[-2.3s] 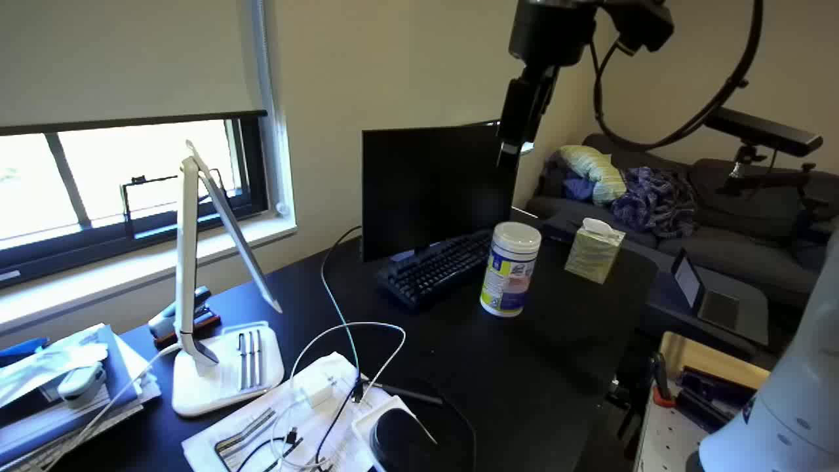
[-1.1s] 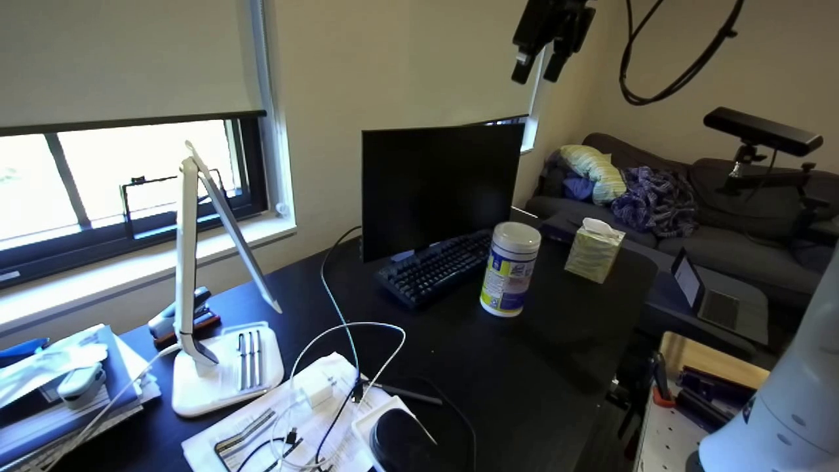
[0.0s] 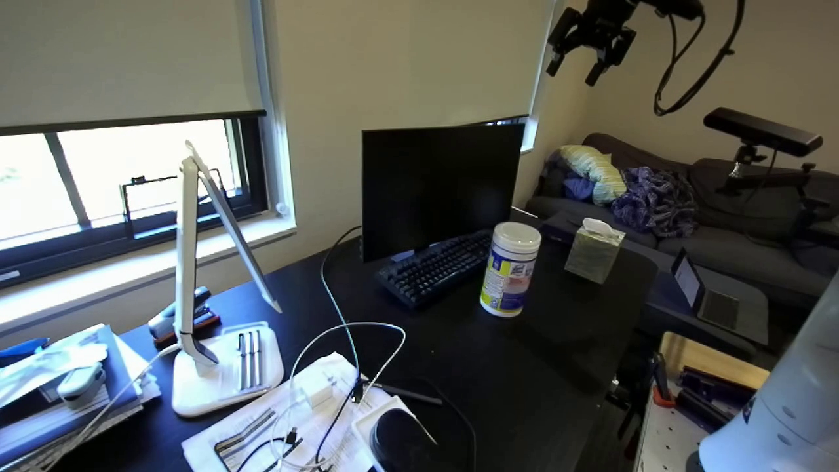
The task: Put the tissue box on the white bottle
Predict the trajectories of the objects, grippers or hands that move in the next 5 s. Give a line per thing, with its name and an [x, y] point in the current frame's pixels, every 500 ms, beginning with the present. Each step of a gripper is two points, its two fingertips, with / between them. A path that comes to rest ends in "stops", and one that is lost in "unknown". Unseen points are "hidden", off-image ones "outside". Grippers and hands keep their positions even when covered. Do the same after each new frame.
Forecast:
yellow-green patterned tissue box: [594, 253] [594, 253] [594, 253] [594, 253] [594, 253] [594, 253] [594, 253] [594, 253] [594, 252] [598, 243] [603, 209]
gripper: [588, 85]/[552, 76] [592, 135]/[556, 128] [617, 159]/[581, 152] [614, 161]/[578, 154] [611, 201]/[577, 196] [607, 215]/[576, 208] [606, 225]/[576, 218] [598, 233]/[568, 227] [590, 237]/[572, 233] [592, 224]/[588, 223] [596, 192]/[592, 192]

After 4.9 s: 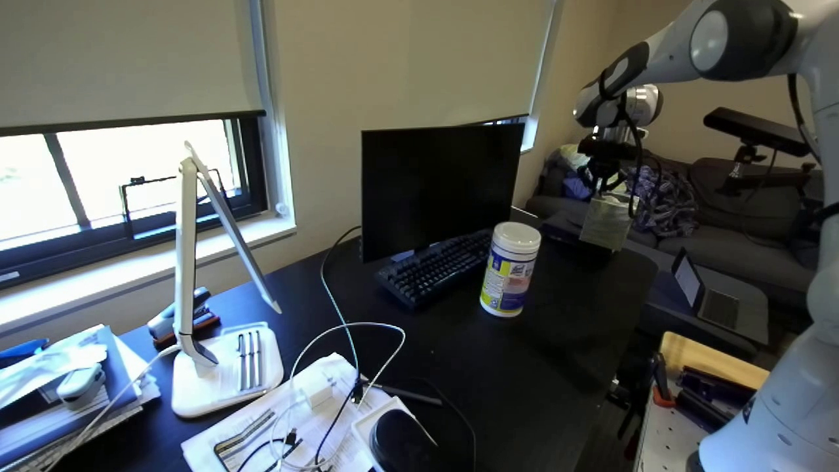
yellow-green patterned tissue box: [607, 222] [593, 180] [588, 164] [594, 166] [576, 172] [546, 184] [529, 193] [523, 200] [520, 195] [527, 198] [529, 203]
gripper: [598, 203]/[594, 202] [581, 155]/[577, 154] [571, 143]/[567, 143] [586, 145]/[582, 146] [567, 148]/[563, 148] [544, 171]/[541, 172] [525, 180]/[523, 181] [523, 187]/[521, 189] [520, 180]/[518, 181] [526, 181]/[523, 183] [531, 191]/[528, 193]

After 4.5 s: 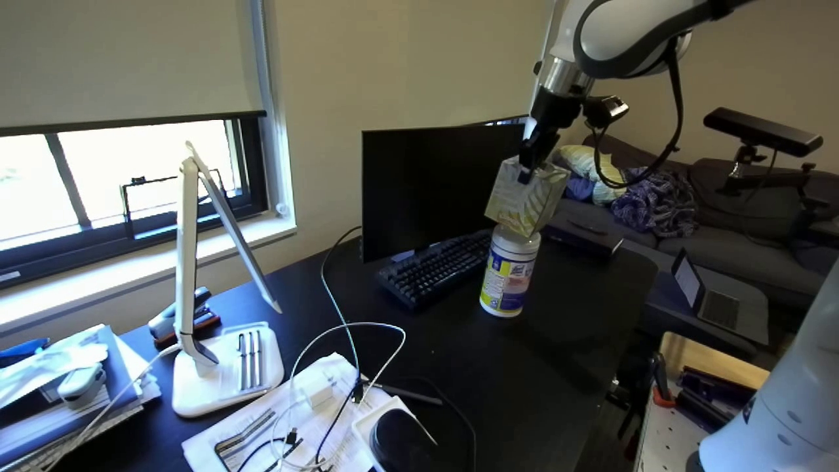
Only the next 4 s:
gripper: [525, 181]/[523, 182] [531, 191]/[528, 192] [530, 194]/[528, 196] [526, 191]/[524, 193] [523, 189]/[520, 191] [526, 183]/[514, 190] [530, 148]/[509, 157] [536, 107]/[511, 111] [540, 148]/[515, 160]

